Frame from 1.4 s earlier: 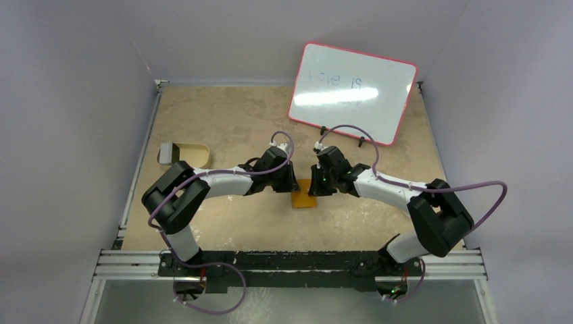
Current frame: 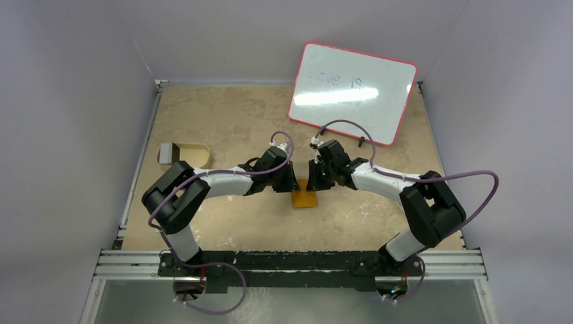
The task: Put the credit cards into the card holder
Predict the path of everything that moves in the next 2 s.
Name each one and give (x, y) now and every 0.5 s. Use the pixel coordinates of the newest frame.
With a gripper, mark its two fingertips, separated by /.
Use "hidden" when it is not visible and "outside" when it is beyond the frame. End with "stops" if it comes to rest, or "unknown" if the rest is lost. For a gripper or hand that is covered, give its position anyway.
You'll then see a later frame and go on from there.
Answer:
robot's left gripper: (297, 189)/(299, 188) (297, 189)/(299, 188) (297, 189)/(299, 188) (297, 188)/(300, 188) (273, 154)/(289, 153)
robot's right gripper: (307, 189)/(309, 189) (307, 191)/(309, 190) (307, 191)/(308, 191) (307, 190)/(308, 190) (303, 160)/(326, 160)

